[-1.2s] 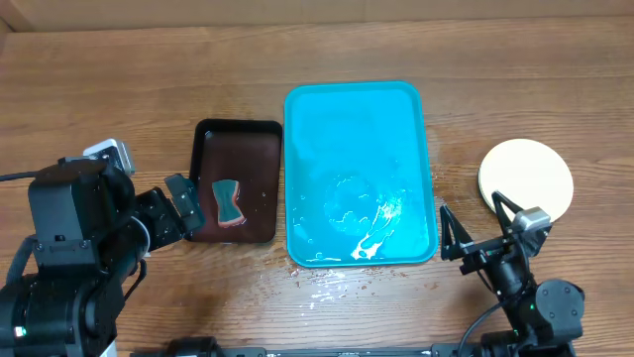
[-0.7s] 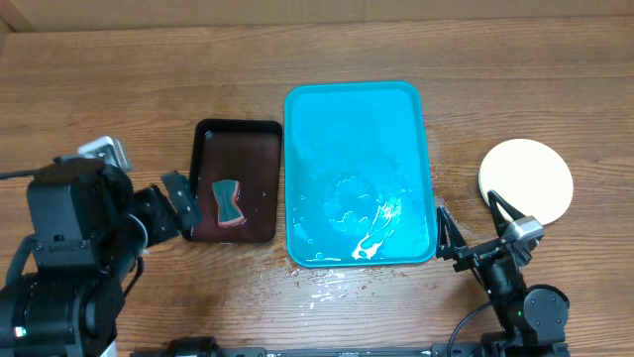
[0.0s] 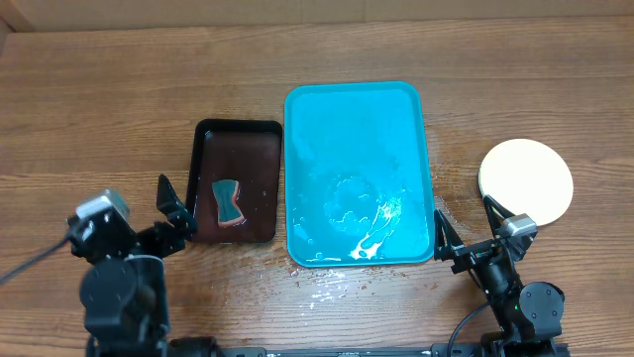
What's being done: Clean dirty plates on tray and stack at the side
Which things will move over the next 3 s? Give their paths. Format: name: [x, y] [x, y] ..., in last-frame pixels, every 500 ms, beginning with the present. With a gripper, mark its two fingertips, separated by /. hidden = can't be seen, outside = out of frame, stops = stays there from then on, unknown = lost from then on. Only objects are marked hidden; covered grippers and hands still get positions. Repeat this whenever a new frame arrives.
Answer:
robot's left gripper: [104, 203]/[163, 178] [121, 206]/[178, 188] [143, 210]/[199, 198] [152, 217]/[205, 206] stops

